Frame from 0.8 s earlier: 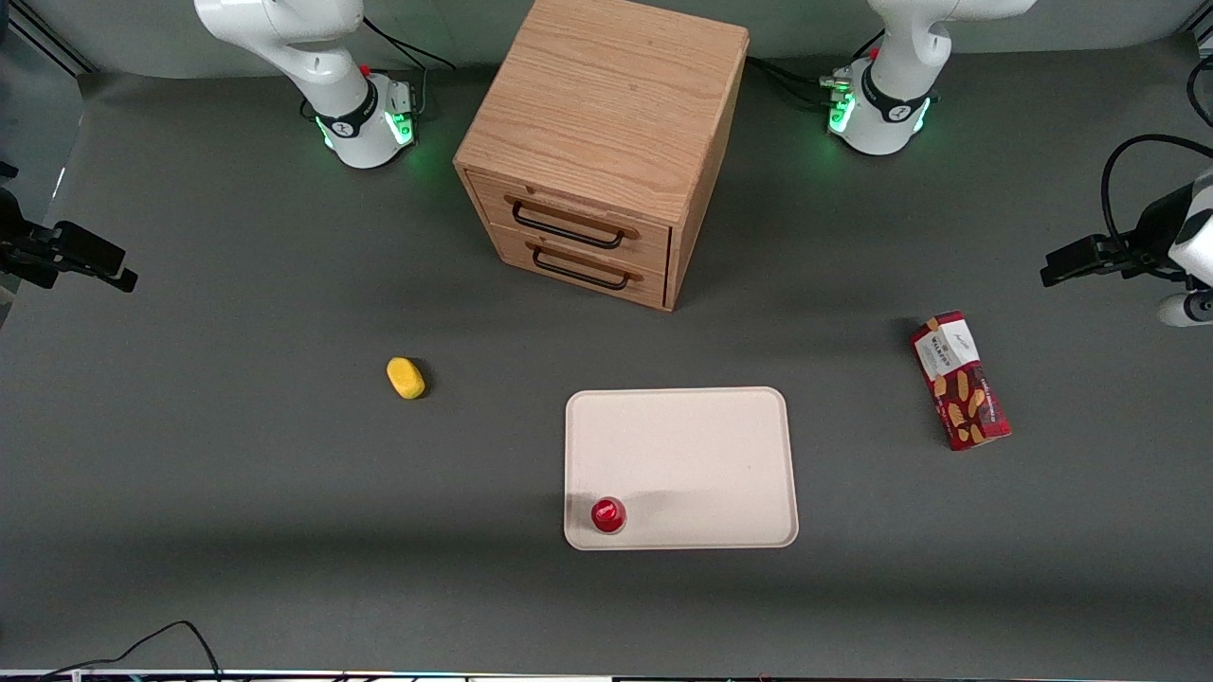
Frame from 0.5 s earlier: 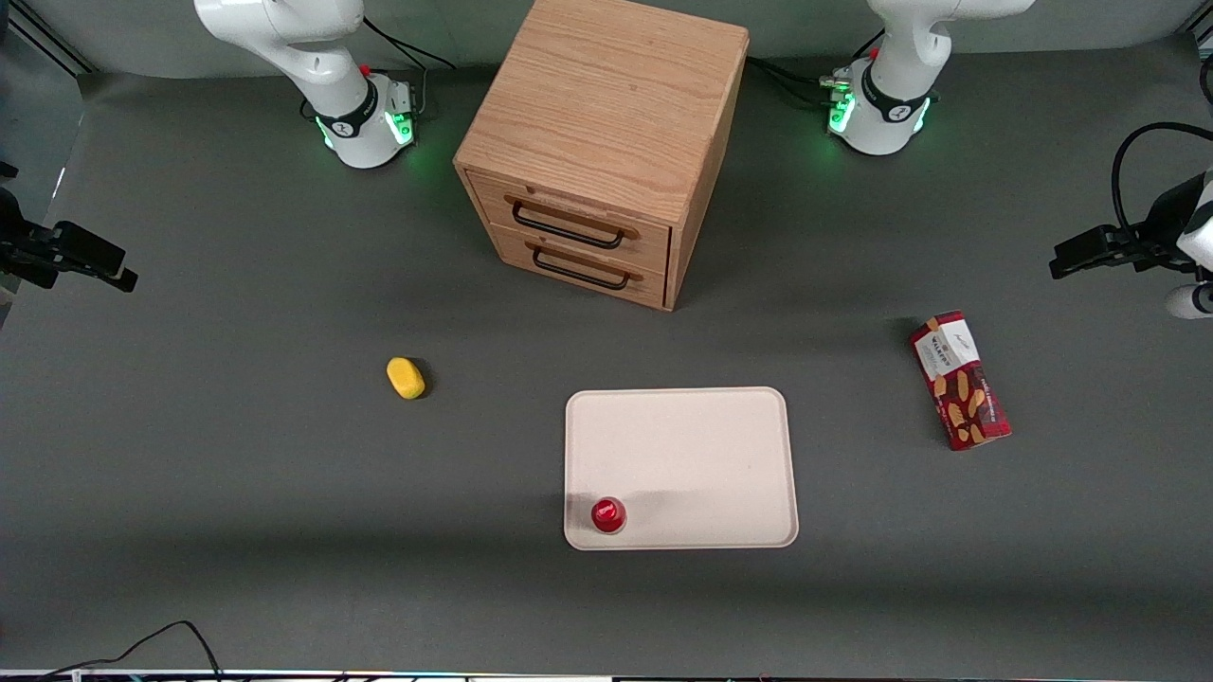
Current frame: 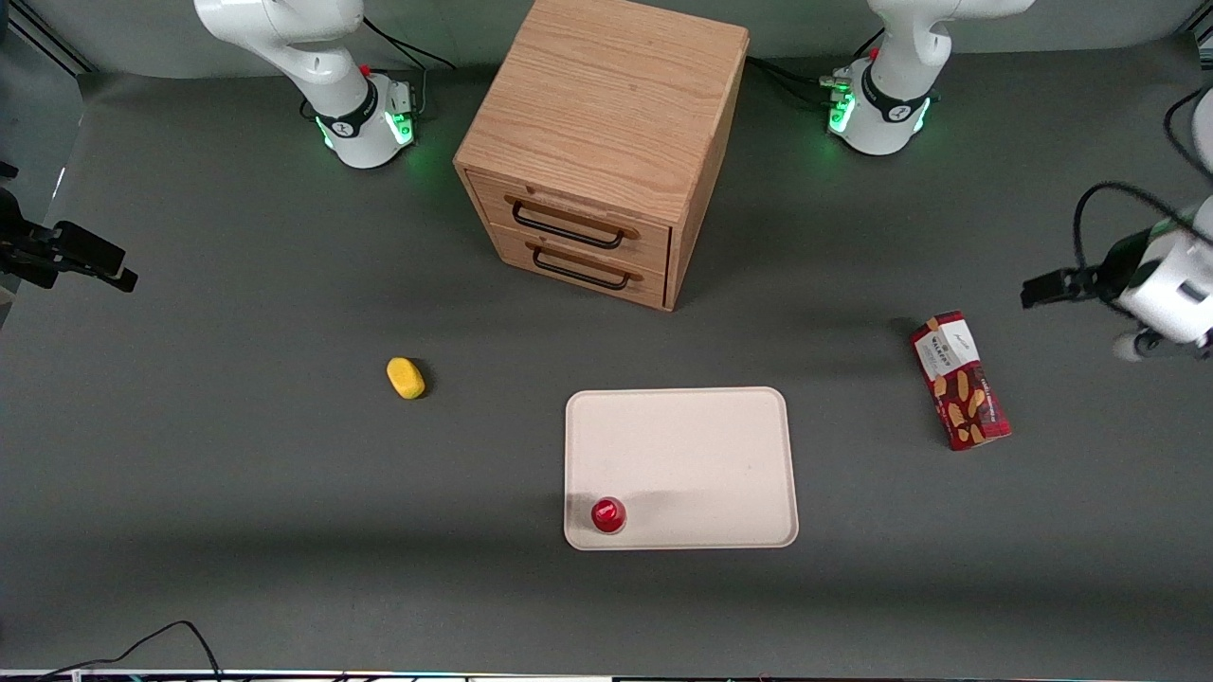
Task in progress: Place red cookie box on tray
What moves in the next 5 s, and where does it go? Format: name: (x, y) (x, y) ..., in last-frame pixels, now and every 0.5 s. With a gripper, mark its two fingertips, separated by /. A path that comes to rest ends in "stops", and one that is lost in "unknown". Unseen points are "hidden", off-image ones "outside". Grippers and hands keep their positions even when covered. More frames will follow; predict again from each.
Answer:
red cookie box: (961, 381) (961, 381) (956, 376) (951, 371) (969, 339) (1004, 292) (916, 332) (797, 419) (759, 443) stops
right gripper: (1025, 288)/(1022, 299) (959, 370)/(953, 381) (956, 376)/(951, 386) (953, 382)/(948, 390) (964, 355)/(963, 365) (998, 313)/(997, 322) (916, 354)/(917, 363) (794, 436)/(799, 444) (749, 455)/(758, 462) (749, 452)/(755, 460) (783, 428)/(787, 439)

